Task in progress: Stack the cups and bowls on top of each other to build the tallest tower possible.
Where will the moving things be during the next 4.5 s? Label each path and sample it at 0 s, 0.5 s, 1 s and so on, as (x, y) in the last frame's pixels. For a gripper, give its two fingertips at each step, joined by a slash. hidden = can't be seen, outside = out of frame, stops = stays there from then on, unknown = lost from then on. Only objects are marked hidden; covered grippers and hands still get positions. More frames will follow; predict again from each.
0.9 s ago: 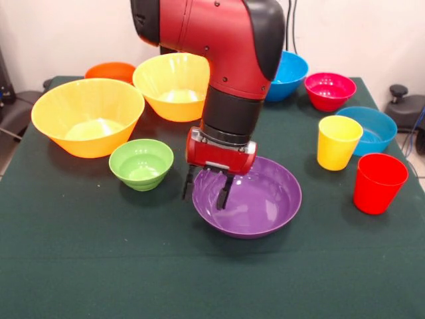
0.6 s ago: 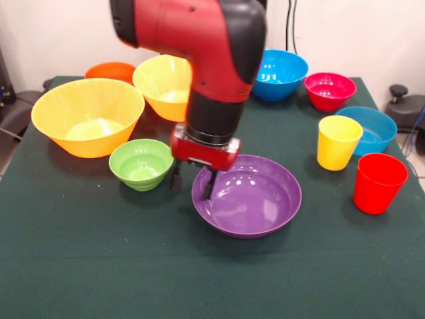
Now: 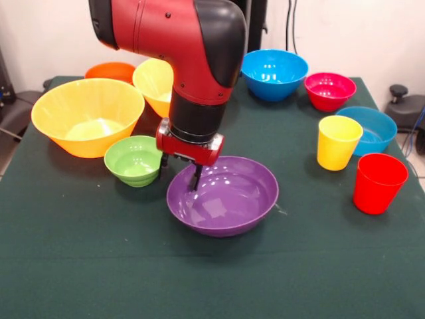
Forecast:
gripper: (191, 191)/(169, 183) (190, 197)/(168, 190) (193, 203)/(170, 196) (194, 208)/(171, 200) (194, 208)/(171, 200) (193, 208)/(171, 201) (188, 208)/(175, 204) stops

